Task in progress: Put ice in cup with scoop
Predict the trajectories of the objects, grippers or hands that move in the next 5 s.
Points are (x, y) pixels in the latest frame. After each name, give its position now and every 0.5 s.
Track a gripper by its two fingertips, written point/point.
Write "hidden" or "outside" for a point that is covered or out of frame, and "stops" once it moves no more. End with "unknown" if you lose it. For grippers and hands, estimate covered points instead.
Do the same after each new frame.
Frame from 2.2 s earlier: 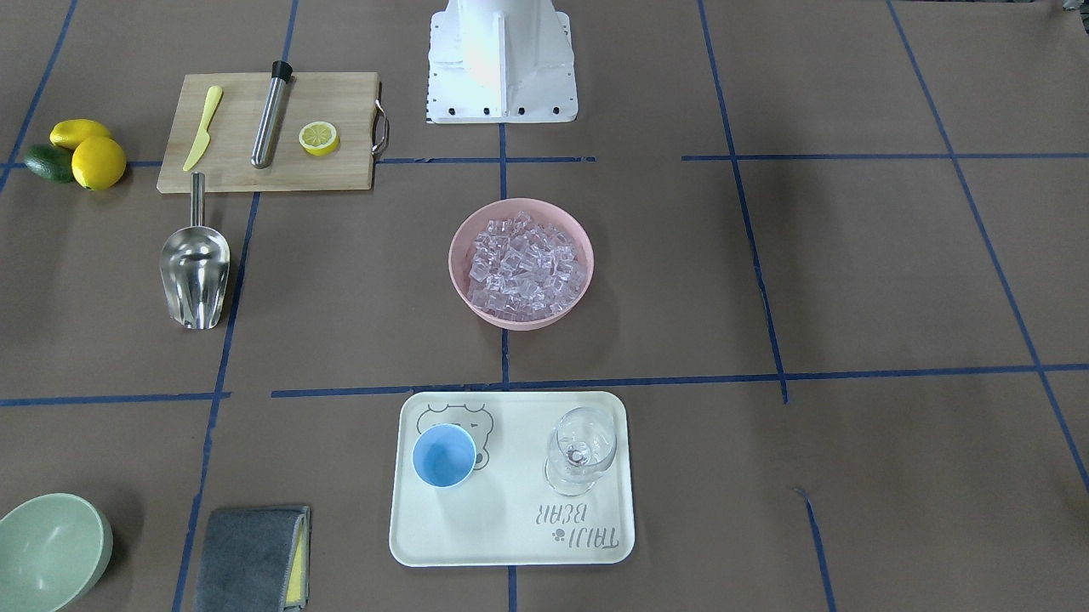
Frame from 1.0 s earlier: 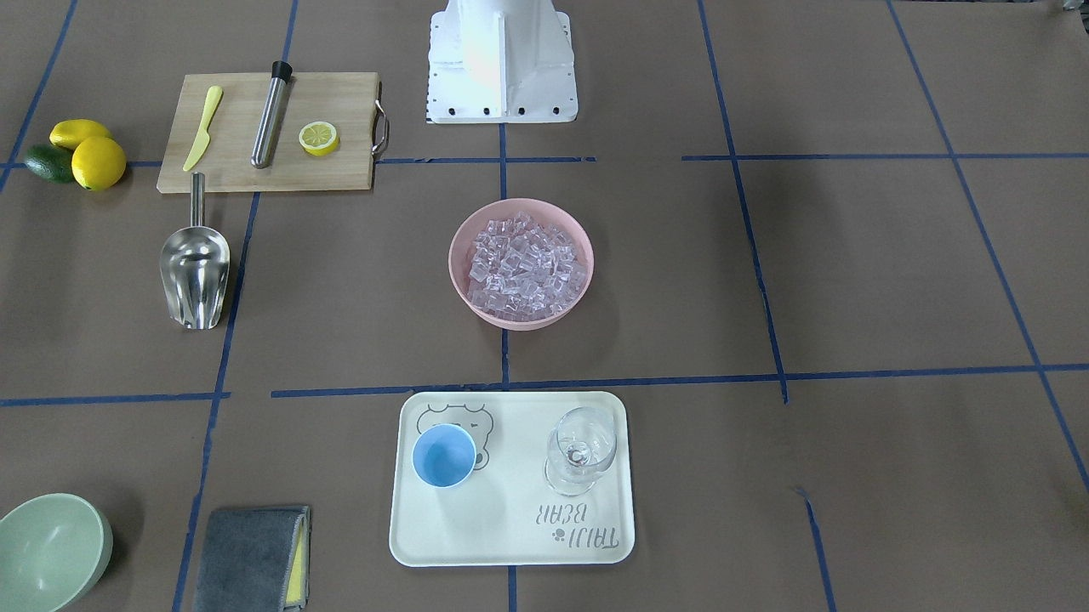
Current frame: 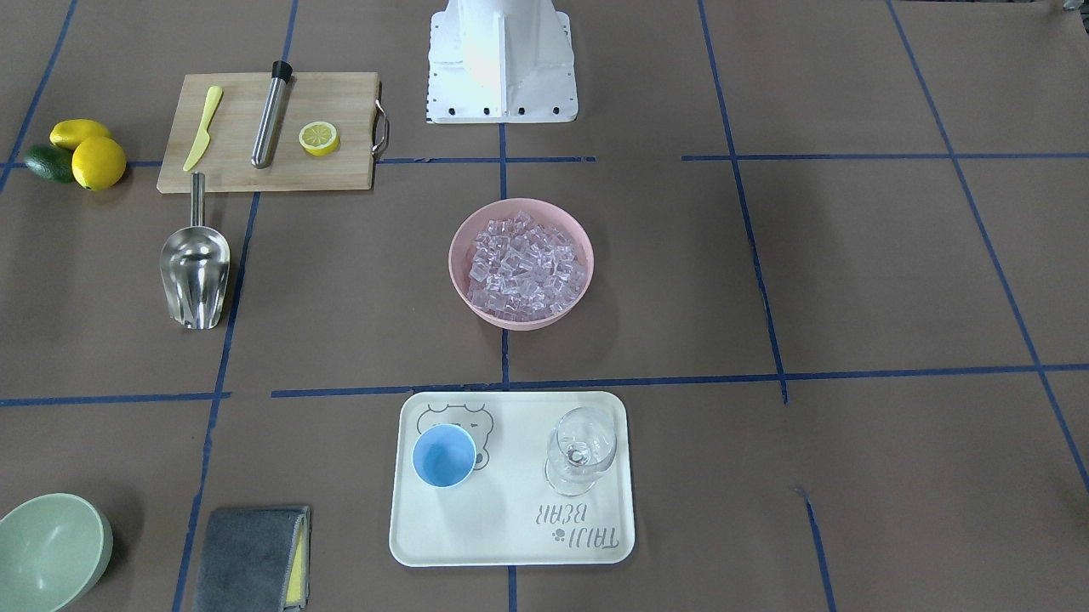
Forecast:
robot's left gripper: outside (1041, 308)/(969, 263) (833, 292)/(795, 237) (713, 291)/(692, 235) (643, 293)/(629, 243) (602, 299)/(591, 250) (596, 299)/(586, 250) stops
robot's right gripper: outside outside outside outside outside outside outside (62, 214)/outside (161, 204)/(96, 213) (206, 188)/(147, 198) (217, 182)/(158, 189)

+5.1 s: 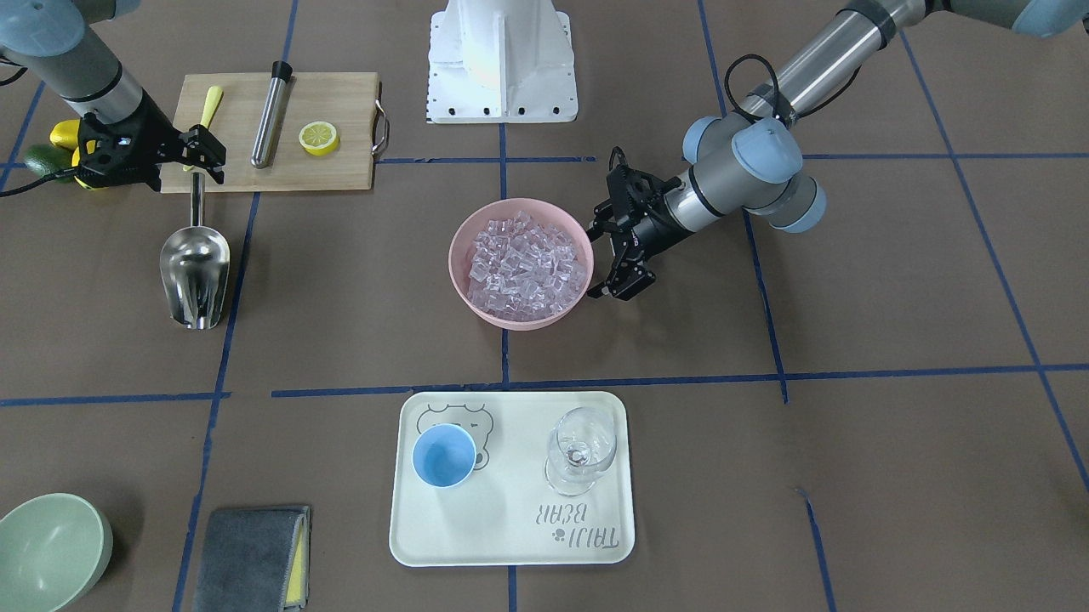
metal scoop: (196, 269) (195, 269) (195, 269) (194, 269) (207, 263) (229, 255) (272, 238) (328, 216) (383, 195) (428, 190) (445, 193)
robot's right gripper: (219, 181)/(160, 188) (222, 189)/(166, 195) (226, 195)/(182, 199) (210, 199)/(196, 200) (209, 197)/(195, 199) (216, 196)/(203, 202) (227, 195)/(215, 204) (272, 167)/(259, 176) (319, 129)/(307, 137) (358, 121)/(348, 129) (375, 120)/(365, 129)

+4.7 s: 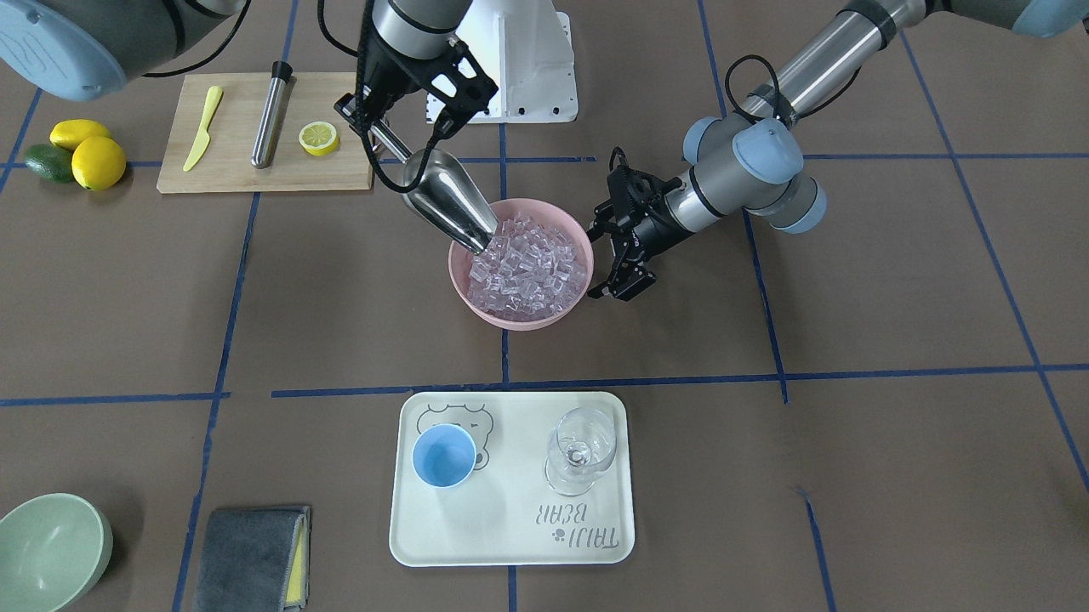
metal scoop: (441, 190) (448, 194) (455, 197) (465, 207) (478, 222) (490, 237) (493, 240) (496, 243) (498, 246) (490, 243) (482, 240)
robot's right gripper: (369, 122)/(359, 130) (377, 117)/(367, 126) (391, 121)/(382, 130) (400, 130)/(391, 139) (422, 162)/(414, 171) (433, 181)/(425, 189) (443, 197)/(435, 206) (428, 204)/(421, 213) (431, 207)/(423, 216) (431, 199)/(423, 208) (431, 187)/(422, 196)

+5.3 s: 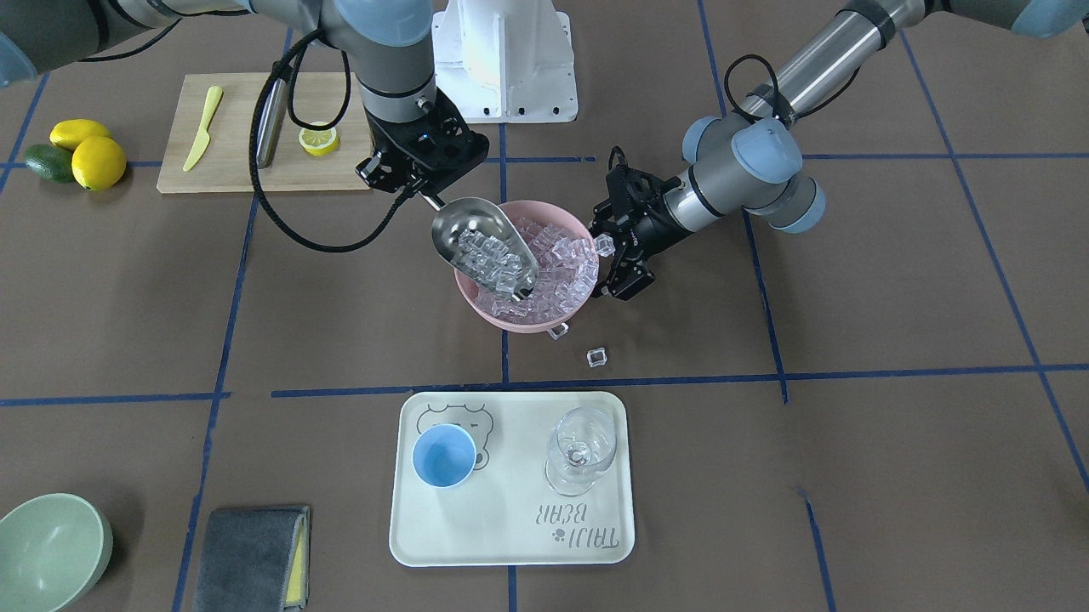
metal scoop: (476, 238) (458, 285) (441, 332) (420, 354) (398, 354) (375, 354) (370, 355) (368, 357) (368, 357) (367, 361) (365, 368)
robot's right gripper: (422, 183)/(410, 191) (403, 193)/(388, 199) (407, 239)/(391, 243) (396, 262)/(380, 267) (356, 269)/(340, 275) (317, 251)/(301, 258) (299, 255)/(283, 264) (295, 256)/(279, 266) (294, 256)/(279, 266) (295, 256)/(279, 266) (305, 251)/(288, 261)

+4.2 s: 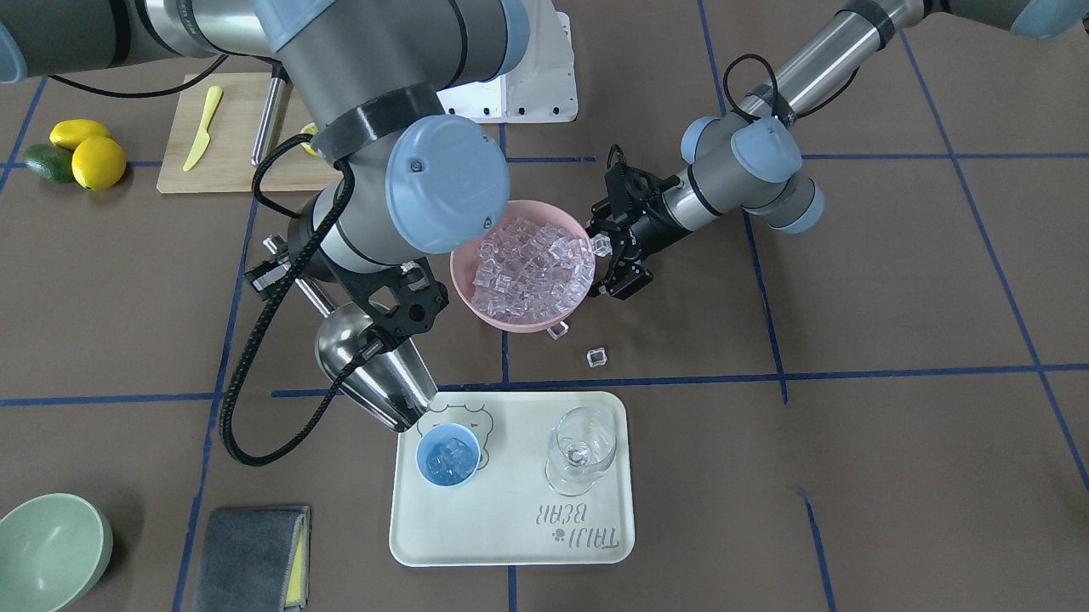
metal scoop: (368, 357) (366, 364) (364, 371) (294, 331) (218, 288) (199, 279) (179, 271) (181, 272) (192, 278) stops
robot's right gripper: (294, 256)/(279, 266) (299, 254)/(283, 265) (314, 249)/(297, 256) (291, 237)/(273, 240) (240, 189)/(223, 190) (199, 182)/(183, 183) (194, 185)/(180, 185) (214, 207)/(201, 207) (220, 209)/(207, 209) (229, 209)/(202, 210) (234, 211)/(174, 212)

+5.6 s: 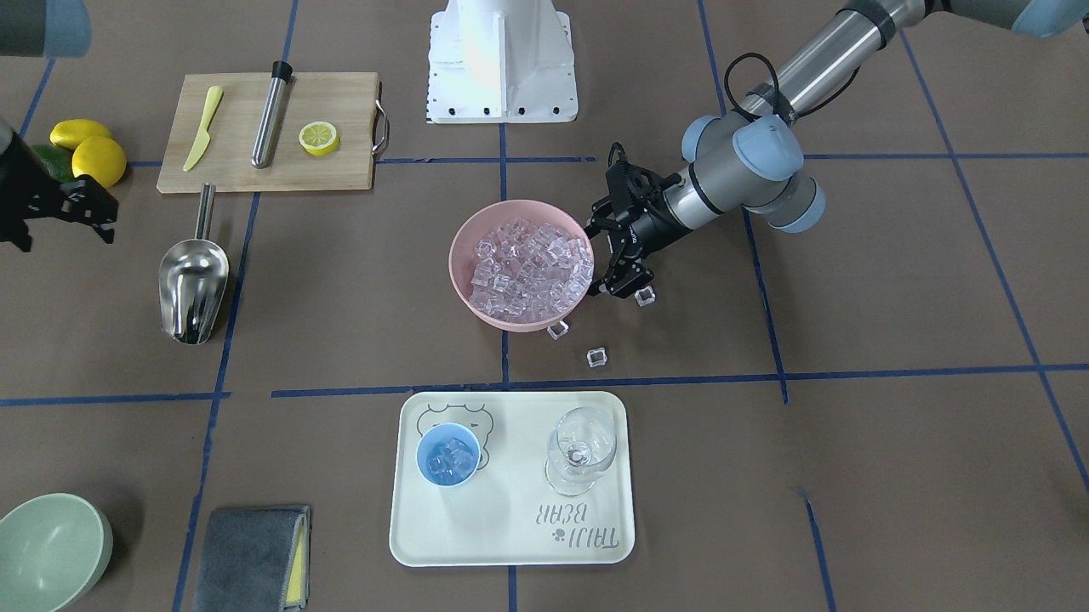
robot's left gripper: (586, 294)/(577, 245) (588, 294)/(578, 246) (606, 308)/(593, 258) (699, 359)/(672, 307) (859, 418)/(811, 364) outside/(1029, 382) outside outside outside outside outside
robot's right gripper: (109, 238)/(33, 246) outside outside outside outside outside outside stops

